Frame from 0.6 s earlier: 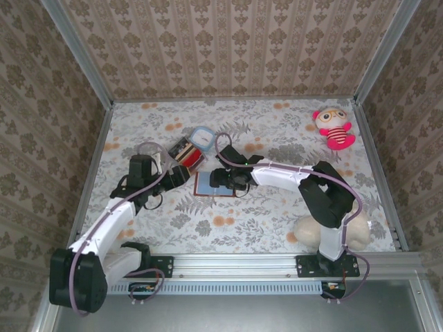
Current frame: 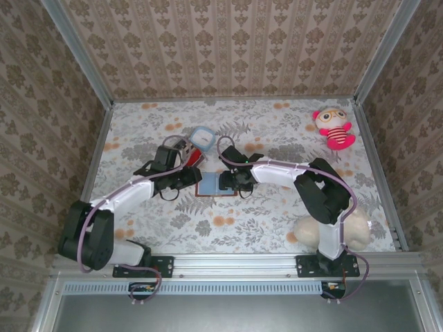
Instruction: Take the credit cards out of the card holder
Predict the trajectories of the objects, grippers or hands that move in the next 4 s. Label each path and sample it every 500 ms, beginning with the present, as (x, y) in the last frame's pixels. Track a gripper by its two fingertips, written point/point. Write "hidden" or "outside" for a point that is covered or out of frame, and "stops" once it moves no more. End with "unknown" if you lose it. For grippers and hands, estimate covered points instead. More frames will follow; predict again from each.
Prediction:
robot's left gripper: (191, 180)/(199, 177) (198, 187)/(203, 185) (200, 186)/(201, 186) (209, 186)/(209, 186) (205, 183)/(208, 182) (151, 155)/(173, 150) (124, 163)/(149, 157) (127, 165)/(151, 162) (134, 160)/(158, 160)
robot's right gripper: (225, 186)/(239, 187) (226, 186)/(239, 186) (229, 185)/(238, 186) (229, 186)/(236, 186) (227, 183)/(236, 184) (243, 151)/(267, 152) (300, 148)/(327, 152) (305, 155)/(331, 158) (296, 154)/(320, 154)

